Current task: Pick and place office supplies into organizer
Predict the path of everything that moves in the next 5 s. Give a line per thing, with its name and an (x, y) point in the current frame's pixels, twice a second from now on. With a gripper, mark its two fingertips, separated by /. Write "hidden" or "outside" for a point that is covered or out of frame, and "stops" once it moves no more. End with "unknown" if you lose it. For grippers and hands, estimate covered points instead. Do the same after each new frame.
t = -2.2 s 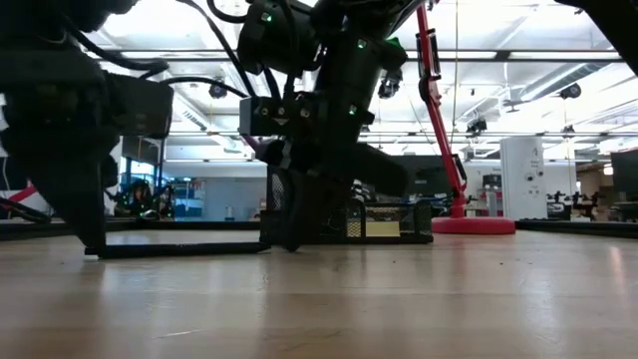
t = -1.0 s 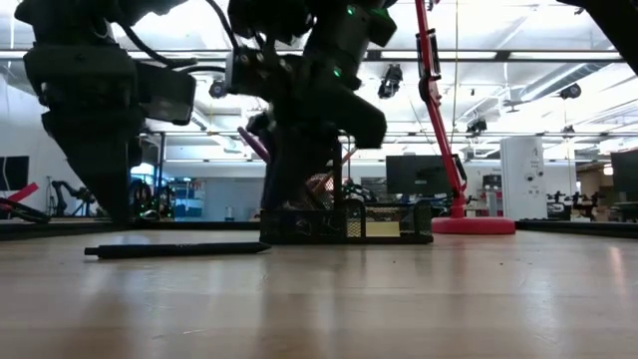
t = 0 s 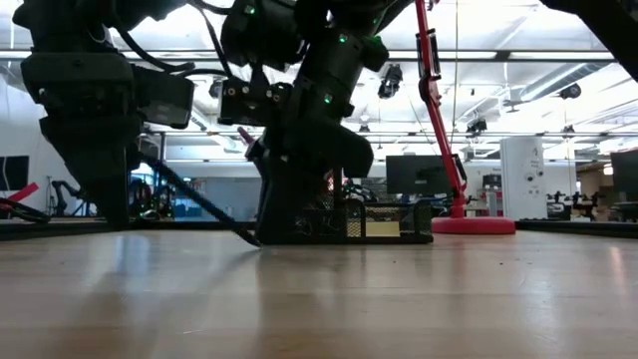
black pen: (194, 196) (200, 214) (205, 231) (209, 244) (209, 244) (209, 244) (213, 245) (220, 245) (200, 247) (180, 250) (164, 251)
robot's left gripper: (124, 228)/(122, 222) (128, 228)/(126, 222) (131, 227)/(127, 222) (111, 218)/(104, 210) (62, 160)/(40, 146) (9, 95)/outside (13, 44)/outside (14, 49)/outside (12, 95)/outside (37, 172)/outside (64, 198)/(35, 189)
robot's right gripper: (261, 241)/(261, 241) (247, 208)/(246, 207) (242, 220)/(242, 219) (233, 226)/(232, 224) (225, 218)/(213, 206) (224, 234)/(215, 223) (225, 251)/(219, 244) (244, 253)/(242, 252) (200, 213)/(202, 214) (246, 214)/(248, 210) (274, 248)/(274, 248)

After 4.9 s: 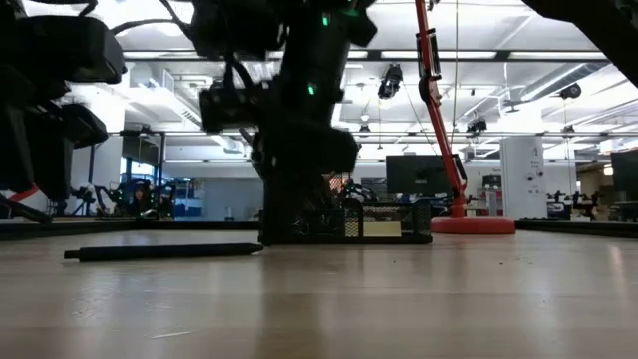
black pen: (164, 251) (164, 251) (163, 251) (162, 251) (162, 251) (162, 251) (162, 251) (177, 253) (153, 225) (196, 86) (249, 106)
robot's left gripper: (57, 197)/(25, 189) (90, 190)/(68, 180) (94, 192)/(74, 183) (98, 196)/(78, 187) (95, 245)/(68, 248) (94, 248)/(67, 250) (86, 282)/(66, 288) (86, 308)/(80, 311) (93, 229)/(91, 230) (147, 92)/(146, 93) (219, 82)/(217, 84)
robot's right gripper: (267, 240)/(266, 240) (268, 245)/(268, 245) (263, 239)/(263, 239) (255, 237)/(255, 237) (255, 236)/(255, 236) (256, 236)/(256, 236) (258, 235)/(257, 235) (264, 236)/(264, 236) (256, 163)/(256, 163) (313, 54)/(313, 54) outside

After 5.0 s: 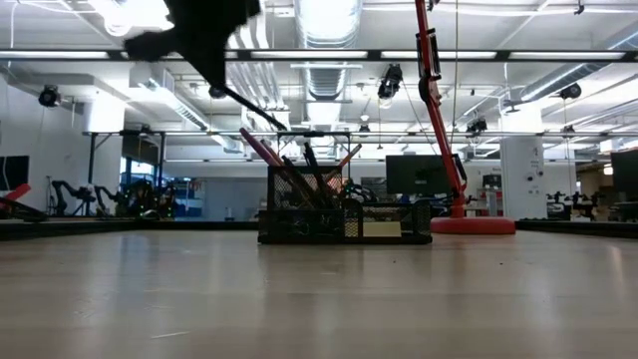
black pen: (249, 106) (269, 139) (287, 171) (294, 179) stops
robot's left gripper: (219, 82)/(217, 84) (249, 108)/(247, 109) (269, 142)/(266, 144) (276, 125)/(258, 137) outside outside outside outside (162, 49)/(156, 23) (163, 106)/(161, 85) (165, 127)/(164, 110)
robot's right gripper: outside outside (372, 11)/(372, 11) (371, 12)/(371, 12) outside outside outside outside (528, 15)/(528, 16) (515, 69)/(515, 69) (507, 85)/(507, 85)

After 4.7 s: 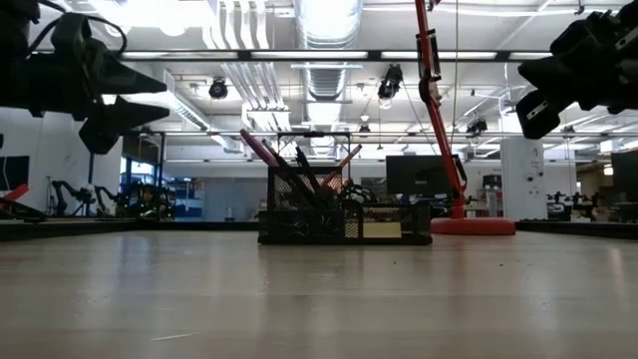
robot's left gripper: (164, 117)/(163, 98) (165, 132)/(165, 115) (165, 137)/(165, 122) (166, 138)/(166, 123) (166, 143)/(166, 129) stops
robot's right gripper: (516, 71)/(516, 71) (503, 103)/(503, 103) (519, 71)/(518, 71) outside outside outside outside outside (535, 58)/(535, 58) stops

